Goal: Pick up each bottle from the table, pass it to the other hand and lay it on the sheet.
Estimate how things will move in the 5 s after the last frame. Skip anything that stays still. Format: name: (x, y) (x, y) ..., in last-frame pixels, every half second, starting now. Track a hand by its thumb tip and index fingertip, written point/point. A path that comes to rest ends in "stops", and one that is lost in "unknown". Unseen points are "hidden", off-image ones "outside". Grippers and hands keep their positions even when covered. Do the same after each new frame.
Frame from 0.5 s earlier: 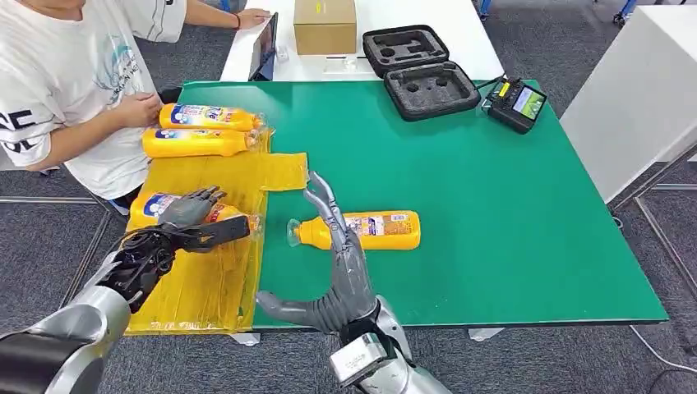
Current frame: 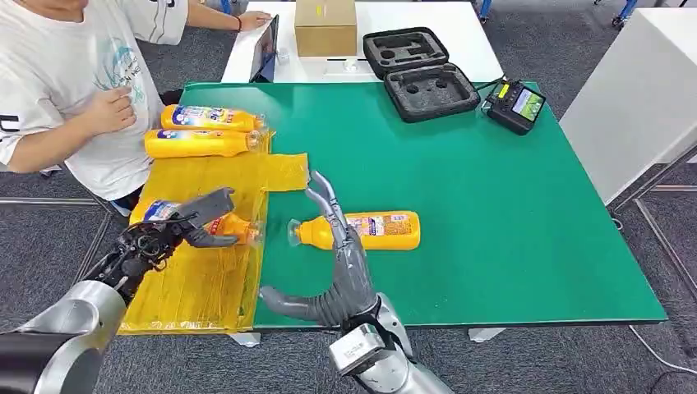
orange detergent bottle: (194, 223) (193, 205) (193, 186) (193, 168) stops
orange detergent bottle: (357, 231) (357, 231) (357, 231) (357, 231) (357, 231) (357, 231) (357, 231) (359, 232) (352, 233) (339, 234) (327, 235)
left robot hand: (237, 239)/(233, 190) (204, 231)/(187, 190) (171, 223)/(140, 190) (137, 214)/(94, 190) (154, 213)/(112, 190) (170, 212)/(131, 189) (179, 210)/(142, 195) (181, 209)/(147, 201) (183, 211)/(150, 204) (184, 215)/(152, 208) (186, 219)/(154, 212)
right robot hand: (261, 291)/(313, 171) (290, 278)/(325, 176) (318, 264)/(338, 182) (346, 251)/(351, 187) (349, 248)/(351, 185) (352, 244)/(352, 183) (356, 252)/(353, 195) (368, 257)/(363, 207) (367, 257)/(363, 211) (355, 258)/(352, 213) (343, 260)/(341, 215)
human hand on the left: (127, 89)/(132, 99) (134, 108)/(138, 119) (140, 126)/(144, 140) (147, 145)/(150, 160) (142, 125)/(148, 138) (138, 105)/(145, 116) (137, 97)/(144, 107) (136, 94)/(144, 104) (133, 87)/(142, 95) (129, 78)/(140, 83) (126, 68)/(138, 71)

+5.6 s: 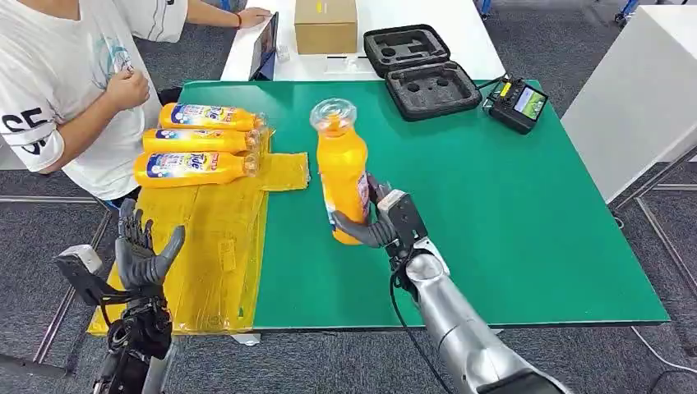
orange detergent bottle: (343, 176) (375, 185) (322, 224) (277, 259) (271, 262) (269, 259) (261, 240) (210, 216) (175, 212) (170, 224) (170, 232)
left robot hand: (181, 226)/(150, 220) (240, 246)/(228, 214) (267, 260)/(258, 210) (289, 270)/(285, 207) (285, 265)/(287, 224) (284, 262)/(290, 226) (276, 244)/(279, 213) (234, 211)/(218, 186) (206, 208)/(191, 180) (205, 232)/(208, 195) (211, 245)/(225, 204)
right robot hand: (333, 214)/(366, 176) (352, 221)/(394, 192) (309, 261)/(343, 223) (273, 297)/(302, 251) (273, 304)/(295, 254) (272, 300)/(293, 247) (268, 282)/(289, 214) (300, 270)/(318, 171) (312, 269)/(342, 149) (294, 274)/(350, 144) (280, 272)/(353, 143)
human hand on the left: (129, 72)/(141, 73) (131, 72)/(143, 74) (133, 73)/(144, 76) (134, 74)/(145, 77) (134, 75)/(145, 79) (136, 75)/(147, 79) (136, 76)/(147, 79) (137, 76)/(148, 79) (139, 76)/(149, 79) (140, 77)/(149, 81) (151, 72)/(160, 77)

